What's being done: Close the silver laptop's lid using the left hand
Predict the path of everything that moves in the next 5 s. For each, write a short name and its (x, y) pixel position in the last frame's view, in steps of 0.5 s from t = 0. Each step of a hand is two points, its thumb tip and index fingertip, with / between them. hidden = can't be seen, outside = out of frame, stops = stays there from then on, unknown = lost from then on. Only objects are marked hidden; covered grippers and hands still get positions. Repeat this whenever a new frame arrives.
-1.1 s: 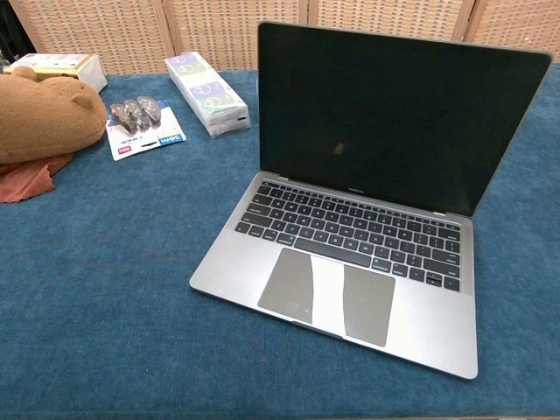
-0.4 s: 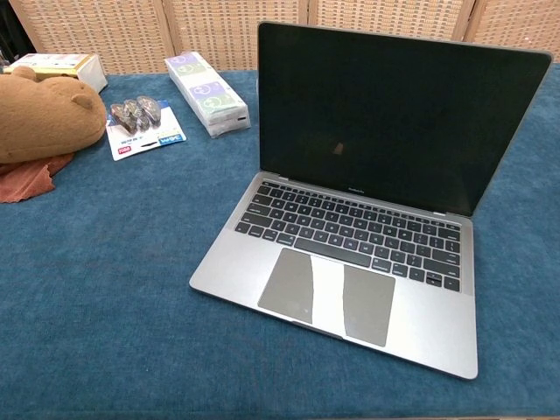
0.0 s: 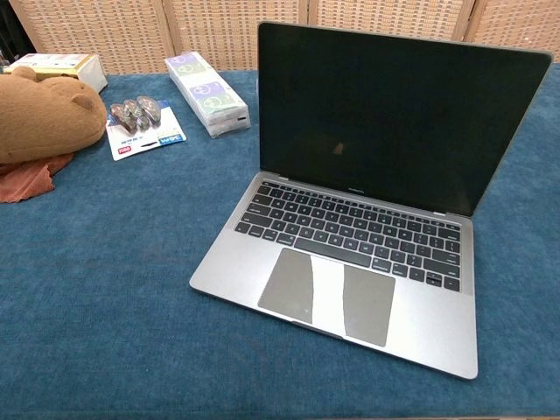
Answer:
silver laptop: (366, 194) (366, 194) (366, 194) (366, 194) (366, 194) (366, 194) (366, 195) (366, 197) (365, 205) (363, 220) (359, 241)
black and silver five-fingered robot hand: outside (17, 31)/(22, 0) (142, 30)/(174, 0) (267, 63)/(323, 0) (312, 80)/(378, 9) (339, 99)/(411, 27) (337, 122)/(408, 53) (329, 134)/(407, 64) (317, 154)/(402, 85) (302, 190)/(399, 121) (290, 226)/(398, 155)

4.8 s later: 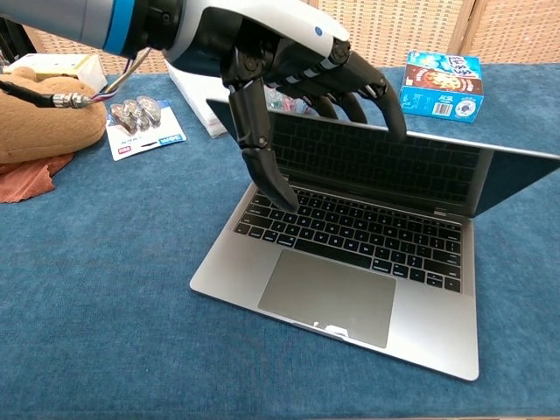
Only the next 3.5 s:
silver laptop: (362, 231) (354, 257) (352, 268) (349, 271) stops
black and silver five-fingered robot hand: (296, 210)/(400, 141) (283, 250)/(396, 176) (270, 314)/(384, 238) (261, 360)/(370, 284) (252, 386)/(355, 310) (226, 337)/(314, 261) (152, 182)/(204, 99) (113, 100)/(144, 12)

